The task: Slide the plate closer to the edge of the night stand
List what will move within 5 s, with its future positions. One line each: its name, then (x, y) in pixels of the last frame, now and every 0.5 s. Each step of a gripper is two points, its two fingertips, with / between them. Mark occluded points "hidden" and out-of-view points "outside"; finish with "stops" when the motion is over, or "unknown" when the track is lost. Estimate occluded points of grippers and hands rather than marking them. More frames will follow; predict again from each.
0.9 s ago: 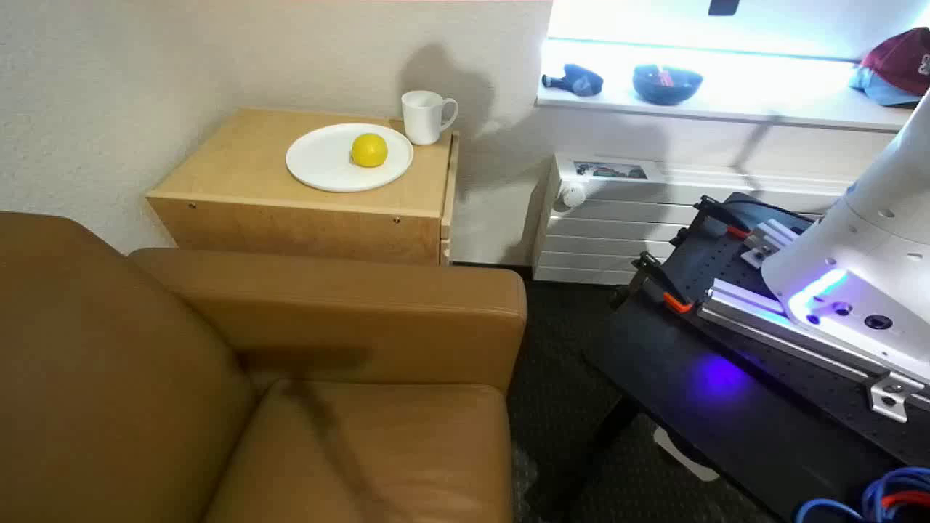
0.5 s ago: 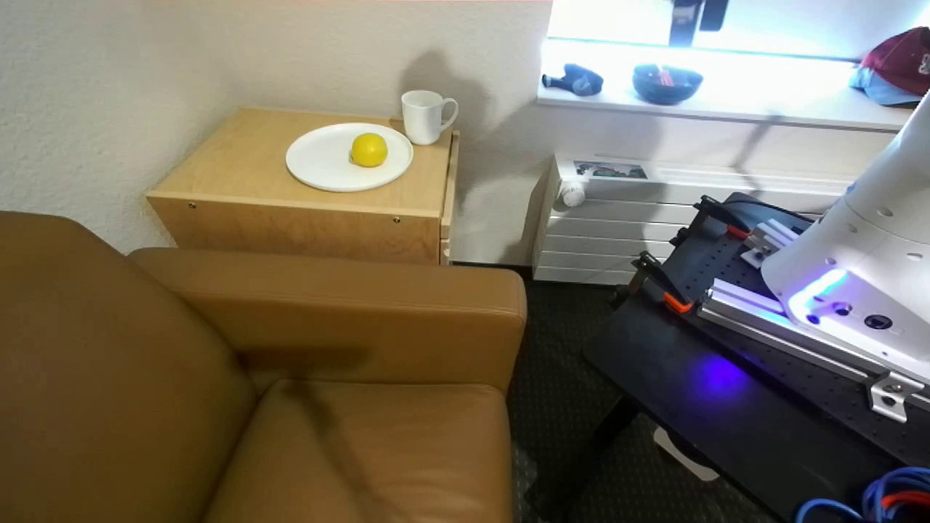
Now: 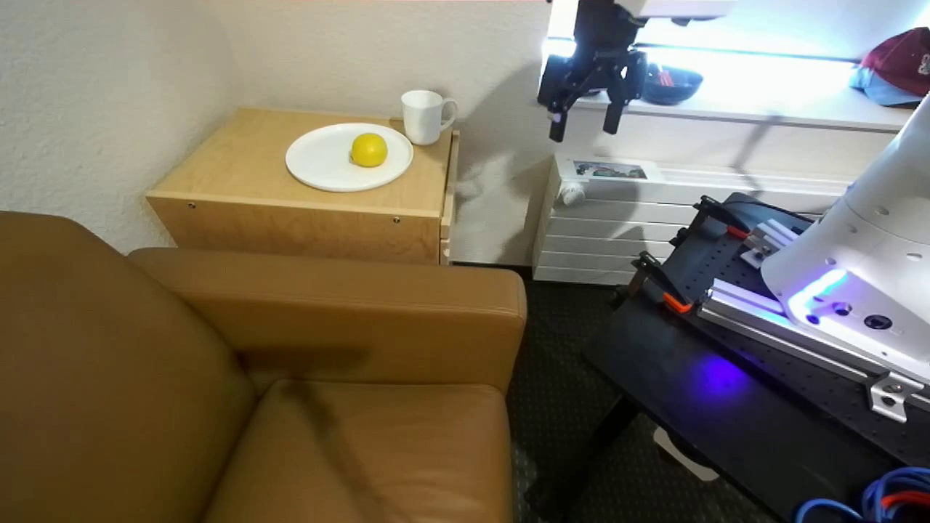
gripper: (608, 129)/(561, 137) (581, 140)/(529, 144) (496, 159)/(443, 144) (469, 163)/(419, 144) (446, 172)/(406, 146) (417, 185)/(380, 158) (415, 186)/(378, 161) (407, 172)/(372, 150) (410, 194)/(376, 173) (417, 198)/(384, 179) (418, 199)/(385, 180)

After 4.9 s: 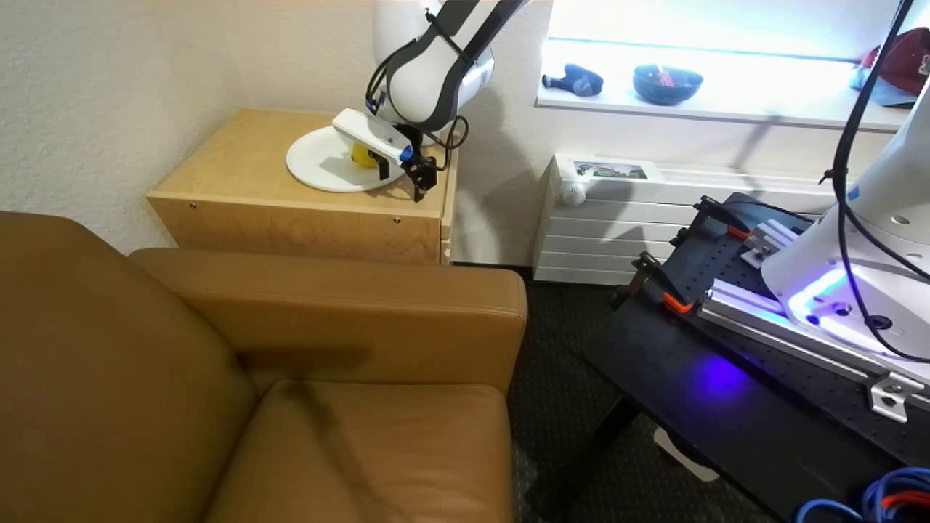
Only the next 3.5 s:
white plate: (349, 157) (350, 163) (351, 167) (359, 169) (377, 169) stops
yellow lemon: (369, 150) (371, 155) (372, 159) (381, 160) (400, 162) stops
gripper: (417, 199)/(384, 180) (421, 202)/(388, 185) (426, 206)/(394, 192) (432, 205)/(399, 192) (459, 203)/(426, 192) (461, 203)/(428, 192) (455, 206)/(421, 193) (435, 206)/(401, 191)

